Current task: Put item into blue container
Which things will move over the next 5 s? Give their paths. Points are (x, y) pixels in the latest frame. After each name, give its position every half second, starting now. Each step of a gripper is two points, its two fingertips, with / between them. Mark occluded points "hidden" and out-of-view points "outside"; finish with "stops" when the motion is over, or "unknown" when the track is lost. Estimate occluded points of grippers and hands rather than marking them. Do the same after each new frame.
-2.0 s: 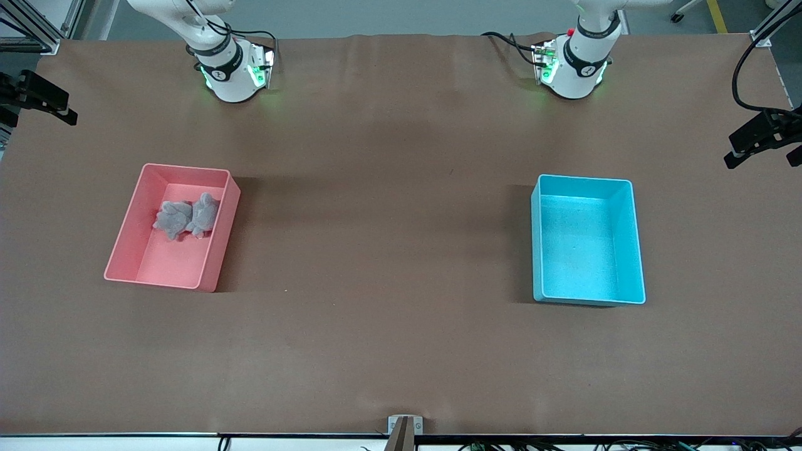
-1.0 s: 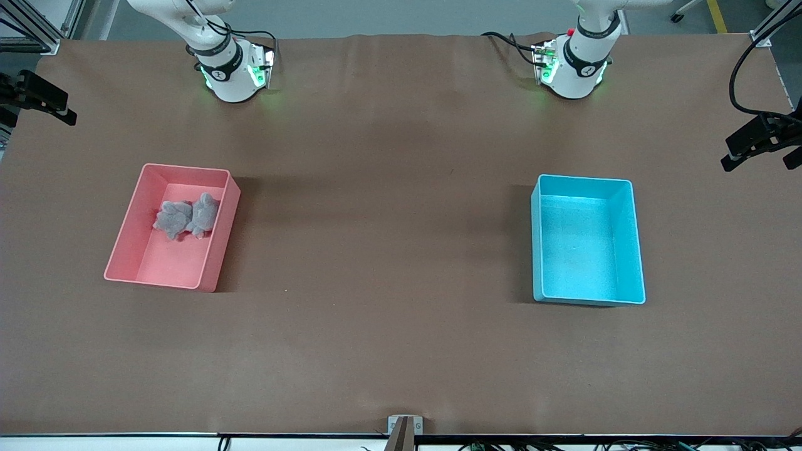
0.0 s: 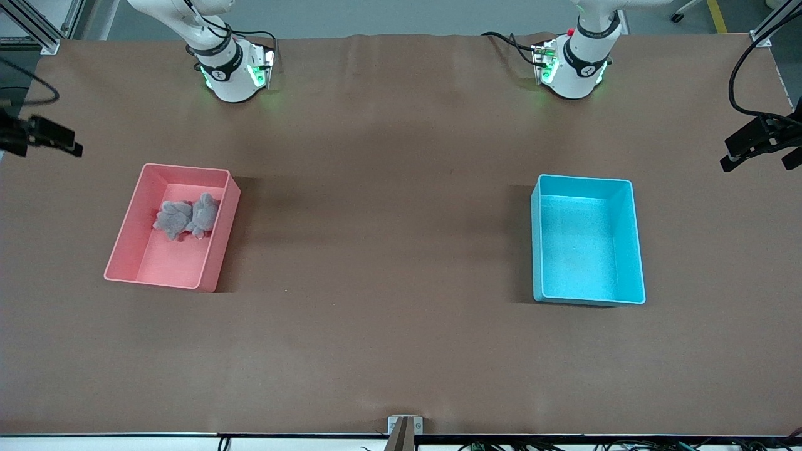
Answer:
grey plush toy: (173, 219) (173, 219) (173, 219) (173, 219) (173, 219) (173, 219) (173, 219) (168, 219) (169, 222) (227, 221) (315, 224)
robot's left gripper: (726, 168)/(783, 165) (725, 168)/(783, 166) (724, 170)/(781, 167) (713, 177)/(769, 175) (695, 189)/(748, 188) (674, 190)/(724, 190) (671, 188)/(721, 188) (668, 185)/(717, 184) (665, 184)/(714, 184) (658, 182)/(707, 183) (648, 180)/(696, 183)
robot's right gripper: (30, 153)/(81, 154) (70, 198)/(113, 200) (123, 220)/(158, 225) (154, 211)/(185, 216) (160, 210)/(189, 216) (163, 211)/(192, 217) (167, 209)/(192, 215) (172, 212)/(180, 214) (149, 217)/(157, 220) (230, 210)/(237, 215) (330, 215)/(335, 221)

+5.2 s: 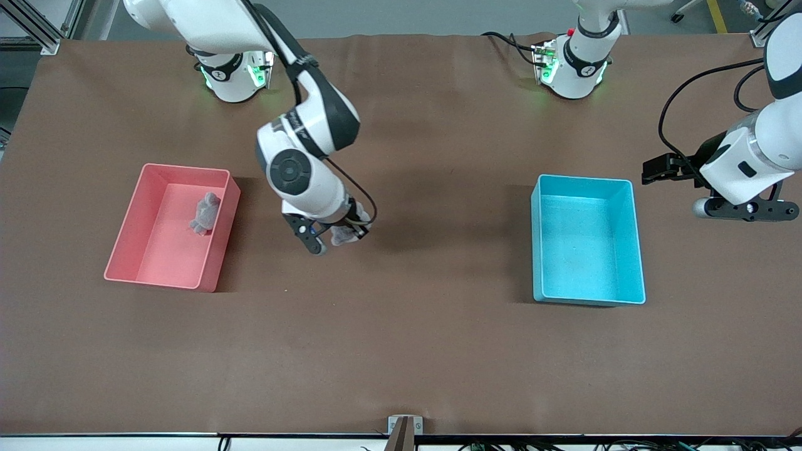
grey plush toy: (348, 227) (385, 234) (388, 238) stops
robot's left gripper: (645, 180)/(693, 182) (644, 180)/(693, 182) (643, 180)/(691, 183) (598, 205)/(642, 208) (520, 230)/(562, 229) (434, 238)/(472, 233) (390, 247)/(424, 242) (376, 241)/(410, 238) stops
robot's right gripper: (356, 219)/(362, 226) (393, 227)/(398, 234) (394, 227)/(402, 239) (382, 233)/(400, 260) (282, 232)/(309, 258) (196, 228)/(225, 247) (183, 222)/(210, 238) (180, 216)/(206, 231) (181, 209)/(206, 224) (188, 206)/(212, 221) (192, 203)/(217, 217)

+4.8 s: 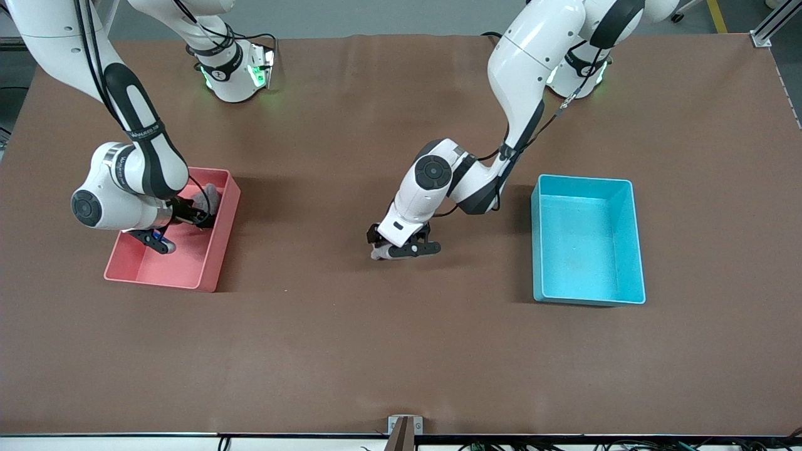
grey plush toy: (388, 243) (392, 246) (396, 249) (470, 235) (555, 219) (596, 221) (598, 229) (598, 236) (601, 243) stops
grey plush toy: (205, 205) (205, 203) (204, 201) (204, 199) (204, 198) (198, 203) (186, 210) (254, 214) (353, 218) (387, 223) (396, 229)
robot's left gripper: (376, 245)/(408, 242) (379, 244)/(401, 243) (389, 250)/(398, 249) (461, 228)/(471, 229) (553, 214)/(564, 215) (599, 224)/(609, 224) (599, 233)/(608, 233) (604, 240)/(613, 240) (596, 243)/(610, 243) (598, 233)/(635, 233) (569, 224)/(610, 223)
robot's right gripper: (192, 203)/(217, 218) (193, 202)/(218, 216) (194, 194)/(219, 209) (197, 195)/(219, 207) (206, 199)/(214, 203) (201, 204)/(207, 207) (173, 213)/(180, 216) (266, 213)/(272, 218) (360, 221)/(364, 226) (392, 225)/(396, 230) (385, 224)/(396, 241)

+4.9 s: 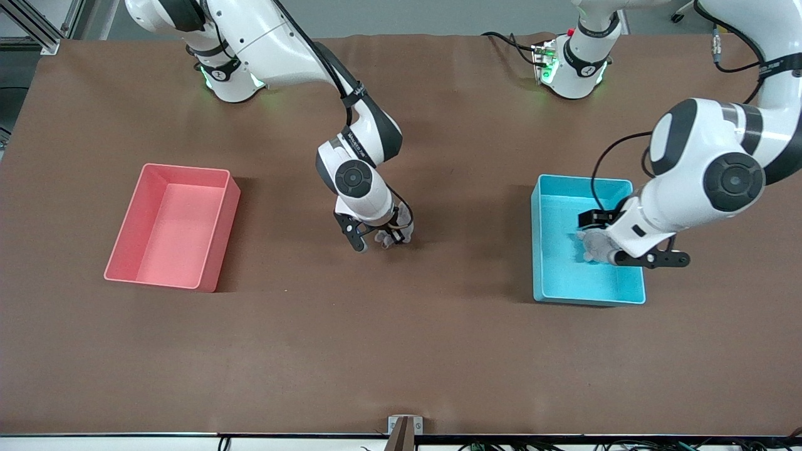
grey plush toy: (396, 228) (395, 231) (394, 234) (393, 236) (393, 236) (395, 235) (409, 234) (424, 232) (455, 232) (503, 232) (550, 232)
robot's left gripper: (584, 226)/(626, 226) (502, 217)/(542, 213) (421, 224)/(457, 218) (379, 230)/(414, 225) (376, 229)/(409, 226) (377, 234)/(409, 233) (383, 238)/(402, 237) (397, 239)/(403, 239) (490, 216)/(495, 216) (557, 225)/(563, 224) (575, 234)/(580, 234)
robot's right gripper: (389, 223)/(398, 235) (339, 227)/(365, 250) (207, 233)/(244, 244) (121, 232)/(161, 237) (74, 223)/(116, 229) (63, 226)/(107, 231) (85, 224)/(129, 227) (78, 223)/(122, 227) (74, 223)/(119, 228) (73, 221)/(118, 226) (41, 182)/(90, 186)

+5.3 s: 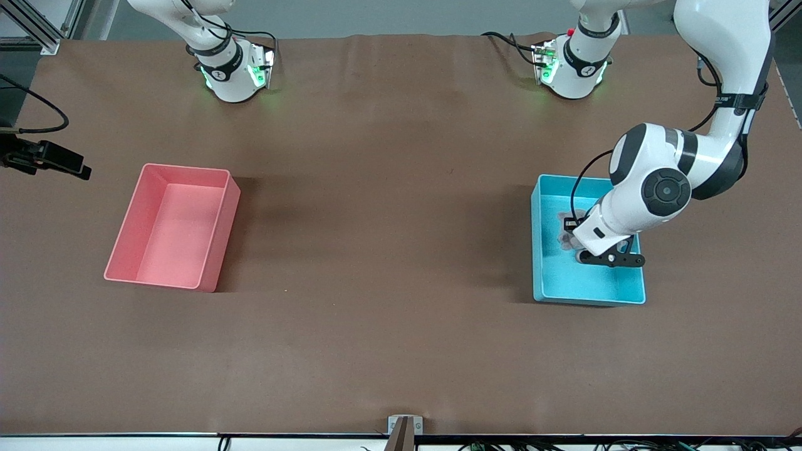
robot's left gripper: (578, 233)/(583, 233) (573, 234)/(577, 234) (574, 240)/(593, 241) (636, 215)/(680, 217) (699, 179)/(750, 176) (708, 169)/(762, 164) (712, 164)/(768, 161) (708, 164)/(764, 162) (703, 163)/(759, 163) (704, 164)/(760, 163) (708, 178)/(765, 177)
robot's right gripper: (38, 170)/(87, 174) (24, 164)/(76, 164) (18, 149)/(71, 148) (13, 132)/(68, 131) (9, 112)/(64, 111) (12, 109)/(67, 108) (15, 105)/(70, 103) (10, 110)/(66, 109) stops

